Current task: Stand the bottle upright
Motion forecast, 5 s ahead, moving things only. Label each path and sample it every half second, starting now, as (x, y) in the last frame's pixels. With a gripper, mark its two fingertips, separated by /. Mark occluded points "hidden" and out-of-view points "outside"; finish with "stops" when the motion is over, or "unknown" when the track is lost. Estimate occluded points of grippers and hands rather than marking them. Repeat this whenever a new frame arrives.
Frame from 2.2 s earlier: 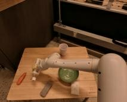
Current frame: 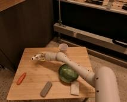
clear plastic bottle with white cap: (39, 57) (37, 53) (35, 49) (33, 47) (34, 48) (31, 56) (29, 63) (30, 68) (29, 71) (30, 74) (30, 75)
robot's right gripper: (39, 60)/(38, 50) (39, 55)/(37, 48) (36, 45)/(36, 44) (35, 46)/(35, 45) (35, 47)/(36, 47) (34, 56)/(34, 55) (31, 64)/(31, 63) (32, 67)/(33, 66) (31, 70)/(32, 69) (31, 73)/(32, 72) (31, 74)/(32, 73)

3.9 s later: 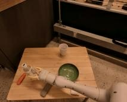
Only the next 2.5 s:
clear plastic bottle with white cap: (29, 70) (30, 74) (30, 75) (32, 75) stops
robot's right gripper: (31, 69)/(32, 68) (31, 72)/(32, 71) (31, 74)/(32, 73) (32, 74)/(33, 74) (32, 75)/(33, 74) (30, 77)/(34, 71)

